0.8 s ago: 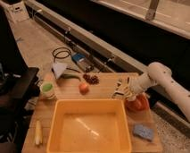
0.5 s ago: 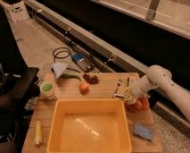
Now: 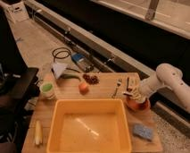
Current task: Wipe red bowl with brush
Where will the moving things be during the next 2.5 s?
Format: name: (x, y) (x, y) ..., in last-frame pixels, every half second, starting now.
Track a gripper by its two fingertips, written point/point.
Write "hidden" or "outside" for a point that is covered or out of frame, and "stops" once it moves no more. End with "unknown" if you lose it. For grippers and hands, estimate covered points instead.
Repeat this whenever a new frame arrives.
robot's right gripper: (131, 98)/(130, 97) (125, 97)/(124, 96) (127, 102)/(126, 101) (128, 97)/(127, 96) (124, 100)/(124, 99) (129, 101)/(128, 100)

